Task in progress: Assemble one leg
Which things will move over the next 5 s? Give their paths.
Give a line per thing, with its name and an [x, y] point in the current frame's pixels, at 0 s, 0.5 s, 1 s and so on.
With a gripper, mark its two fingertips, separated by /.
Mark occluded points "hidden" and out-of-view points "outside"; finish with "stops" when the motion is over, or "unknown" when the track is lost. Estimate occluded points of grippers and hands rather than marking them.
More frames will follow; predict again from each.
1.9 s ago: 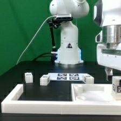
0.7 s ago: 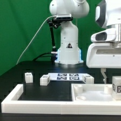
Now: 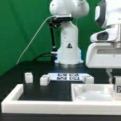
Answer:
gripper: [115, 84]/outside [114, 83]/outside [114, 83]/[120, 85] [115, 83]/[119, 85] [112, 82]/outside [110, 83]/outside [109, 83]/outside [110, 84]/outside [113, 84]/outside [113, 84]/outside [114, 84]/[120, 86]

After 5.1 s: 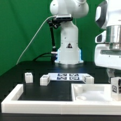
gripper: [114, 84]/[120, 86] [114, 84]/[120, 86] [110, 83]/outside [108, 83]/outside [109, 84]/outside [109, 84]/outside [113, 84]/outside [113, 85]/outside [116, 84]/outside [118, 84]/[120, 86] [117, 84]/outside

